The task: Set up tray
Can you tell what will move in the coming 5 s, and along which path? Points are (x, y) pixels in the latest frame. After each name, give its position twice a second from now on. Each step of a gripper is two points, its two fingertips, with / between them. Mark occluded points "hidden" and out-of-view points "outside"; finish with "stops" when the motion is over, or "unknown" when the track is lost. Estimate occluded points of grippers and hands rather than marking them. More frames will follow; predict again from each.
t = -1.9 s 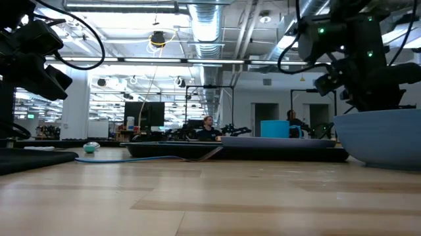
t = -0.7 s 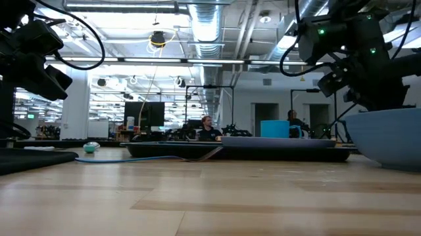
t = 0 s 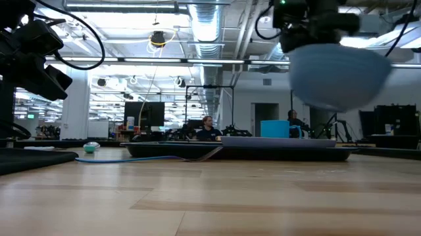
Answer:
light blue bowl: (339, 77) (308, 104) (289, 122) (287, 126) (284, 128) (282, 130) stops
robot's right gripper: (321, 90)/(321, 90) (283, 103)/(283, 103) (282, 124)/(282, 124) (279, 124)/(279, 124) (276, 125)/(276, 125) (276, 124)/(276, 125) (274, 124)/(273, 125) (274, 124)/(273, 125) (261, 106)/(260, 107) (279, 70)/(280, 72) (284, 54)/(285, 58)

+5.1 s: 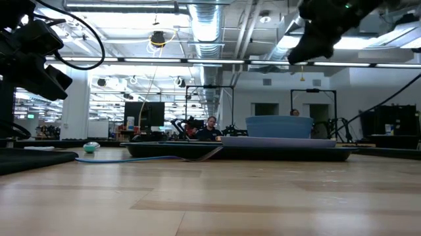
robot's left gripper: (64, 97)/(64, 97) (72, 98)/(72, 98) (74, 96)/(74, 96) (73, 97)/(73, 97) (92, 90)/(92, 90) (100, 71)/(100, 71) (102, 67)/(102, 67) (115, 68)/(114, 60) (99, 49)/(87, 26) (35, 89)/(3, 83) outside
robot's right gripper: (288, 60)/(289, 63) (289, 73)/(290, 75) (291, 69)/(293, 70) (292, 71)/(294, 71) (292, 71)/(294, 71) (293, 73)/(295, 73) (295, 76)/(296, 76) (295, 76)/(296, 76) (296, 77)/(297, 77) (299, 73)/(299, 74) (302, 68)/(302, 69)

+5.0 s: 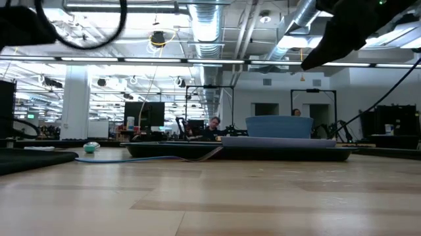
black cloth napkin: (20, 159) (20, 159) (20, 159) (20, 158) (23, 150) (36, 108) (58, 70) (111, 43) (163, 16) (171, 60) (176, 85)
robot's left gripper: outside outside outside outside outside outside outside outside outside (173, 28)/(173, 28) (173, 61)/(173, 61)
robot's right gripper: (302, 68)/(302, 69) (303, 68)/(303, 69) (301, 68)/(301, 69) (299, 68)/(299, 68) (299, 67)/(299, 68) (297, 65)/(297, 66) (295, 62)/(295, 63) (295, 63)/(295, 63) (295, 62)/(295, 63) (296, 66)/(296, 67) (292, 84)/(293, 83)

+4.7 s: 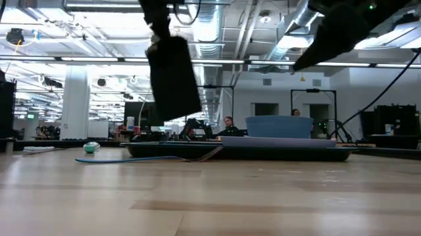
black cloth napkin: (174, 78) (177, 89) (180, 100) (183, 110) (183, 113) (183, 117) (180, 124) (177, 129) (177, 135) (176, 139) (176, 140)
robot's left gripper: (170, 49)/(170, 49) (174, 69)/(174, 69) (171, 98)/(171, 98) (174, 70)/(174, 70) (172, 88)/(172, 88) (182, 91)/(182, 91) (178, 112)/(178, 112) (179, 124)/(179, 124) (183, 133)/(183, 133) (180, 149)/(181, 149) (180, 149)/(181, 149)
robot's right gripper: (294, 70)/(294, 71) (291, 89)/(292, 88) stops

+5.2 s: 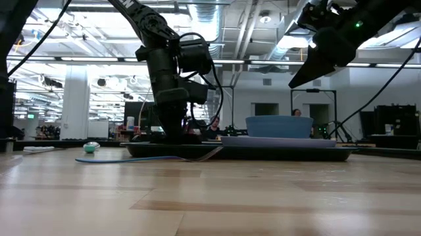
robot's left gripper: (180, 149)/(181, 149) (180, 149)/(181, 149) (178, 137)/(177, 136) (166, 79)/(165, 70) (151, 43)/(153, 29) (154, 85)/(154, 70) (176, 98)/(177, 86) (176, 124)/(181, 119) (166, 140)/(169, 140) (165, 143)/(168, 145) (162, 154)/(164, 159)

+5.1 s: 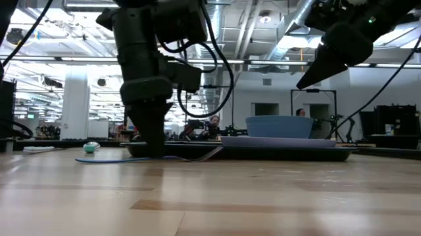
metal fork: (151, 158) (151, 158) (151, 158) (153, 158) (155, 157) (158, 153) (164, 142) (164, 124) (167, 82) (168, 80) (164, 83)
robot's left gripper: (161, 154)/(163, 158) (161, 166)/(161, 171) (163, 168)/(164, 172) (163, 168)/(164, 172) (166, 169)/(166, 171) (168, 170)/(168, 170) (170, 164)/(170, 164) (173, 130)/(173, 130) (174, 85)/(174, 85) (176, 88)/(177, 88) (167, 89)/(168, 89)

